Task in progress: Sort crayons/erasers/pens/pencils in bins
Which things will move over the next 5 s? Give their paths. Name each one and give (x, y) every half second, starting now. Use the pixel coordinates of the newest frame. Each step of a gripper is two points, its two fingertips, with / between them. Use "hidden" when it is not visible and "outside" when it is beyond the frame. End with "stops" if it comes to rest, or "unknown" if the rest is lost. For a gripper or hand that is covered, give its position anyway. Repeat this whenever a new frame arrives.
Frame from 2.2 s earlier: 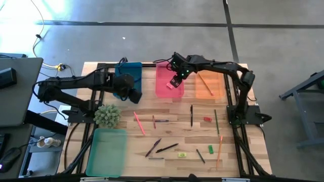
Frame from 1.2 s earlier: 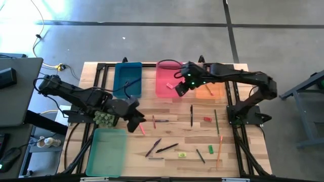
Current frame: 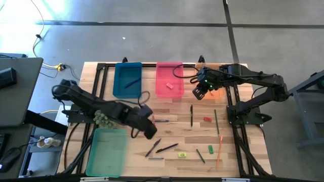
robot's left gripper: (152, 123)/(155, 126) (151, 135)/(154, 137) (153, 140)/(156, 143) (154, 141)/(157, 144) (154, 142)/(154, 142) (155, 143)/(155, 144) (159, 141)/(160, 142) (157, 140)/(158, 141) (145, 133)/(145, 133) (143, 132)/(144, 133) (148, 142)/(153, 145)
robot's right gripper: (197, 88)/(201, 84) (197, 87)/(201, 83) (197, 87)/(201, 83) (197, 86)/(201, 83) (201, 81)/(204, 77) (209, 84)/(211, 79) (217, 93)/(219, 88) (216, 96)/(218, 91) (212, 94)/(214, 90) stops

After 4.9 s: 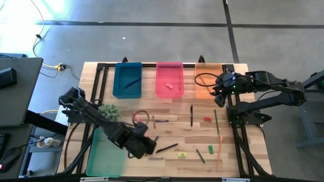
purple pen: (153, 147) (153, 147) (153, 147) hidden hidden (156, 139) (150, 130) stops
robot's left gripper: (147, 139)/(151, 142) (149, 147)/(152, 149) (148, 146)/(152, 149) (146, 145)/(148, 147) (148, 146)/(149, 147) (152, 144)/(153, 145) (149, 133)/(149, 133) (137, 113)/(137, 113) (130, 99)/(131, 99) (130, 92)/(135, 93) (144, 107)/(148, 108)
robot's right gripper: (211, 94)/(213, 89) (211, 94)/(213, 89) (211, 94)/(213, 89) (211, 94)/(213, 89) (211, 94)/(213, 89) (210, 95)/(212, 90) (210, 96)/(212, 92) (211, 97)/(212, 93) (206, 94)/(208, 90) (199, 84)/(202, 81) (202, 80)/(205, 76)

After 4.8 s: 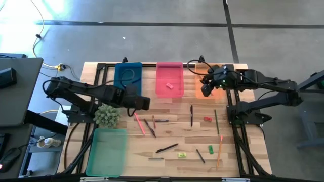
robot's left gripper: (139, 100)/(144, 101) (147, 119)/(152, 119) (149, 128)/(154, 127) (147, 129)/(152, 128) (148, 130)/(153, 129) (146, 129)/(150, 128) (148, 127)/(149, 127) (149, 127)/(149, 128) (150, 126)/(150, 127) (140, 110)/(141, 110) (129, 78)/(130, 78)

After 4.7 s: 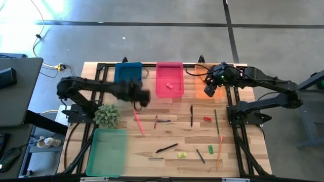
robot's left gripper: (136, 94)/(136, 95) (131, 75)/(131, 75) (129, 78)/(129, 78) (128, 77)/(130, 78) (128, 77)/(131, 79) (135, 80)/(137, 82) (140, 92)/(142, 95) (138, 99)/(140, 101) (136, 96)/(138, 99) stops
robot's right gripper: (203, 81)/(206, 77) (202, 81)/(206, 77) (200, 92)/(204, 90) (200, 103)/(204, 101) (203, 109)/(206, 106) (212, 113)/(215, 109) (211, 114)/(214, 108) (206, 120)/(207, 114) (210, 123)/(212, 116) stops

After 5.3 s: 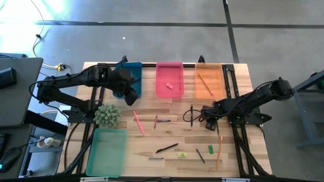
red eraser: hidden hidden hidden hidden (182, 92) (178, 79) (176, 82) (174, 89) (172, 92) stops
robot's left gripper: (136, 93)/(138, 95) (136, 90)/(138, 93) (135, 85)/(137, 87) (134, 82)/(136, 84) (133, 79)/(135, 82) (133, 79)/(136, 82) (133, 79)/(135, 81) (133, 80)/(136, 82) (133, 80)/(136, 82) (134, 81)/(136, 84) (135, 83)/(137, 86)
robot's right gripper: (209, 121)/(210, 118) (208, 120)/(209, 119) (204, 122)/(205, 121) (192, 113)/(193, 111) (180, 93)/(181, 92) (176, 76)/(176, 75) (173, 87)/(173, 85) (172, 91)/(173, 89) (172, 91)/(175, 88) (176, 94)/(180, 91) (180, 109)/(184, 107)

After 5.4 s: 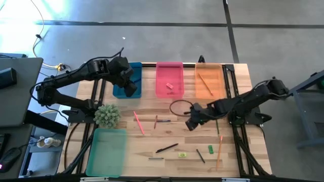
black pen: hidden hidden hidden (191, 115) (191, 115) (193, 116) (196, 118) (189, 117) (184, 115) (176, 106) (168, 96)
robot's left gripper: (135, 86)/(137, 88) (136, 91)/(138, 93) (126, 84)/(129, 87) (129, 79)/(131, 82) (130, 72)/(133, 76) (131, 69)/(133, 72) (130, 73)/(132, 77) (133, 79)/(134, 83) (132, 82)/(133, 85) (138, 95)/(138, 99) (146, 98)/(145, 101)
robot's right gripper: (189, 125)/(193, 122) (192, 115)/(197, 113) (191, 106)/(196, 105) (189, 107)/(194, 107) (190, 110)/(195, 110) (193, 111)/(195, 111) (195, 112)/(196, 112) (187, 109)/(187, 109) (182, 106)/(183, 106) (174, 98)/(175, 98) (165, 86)/(166, 86)

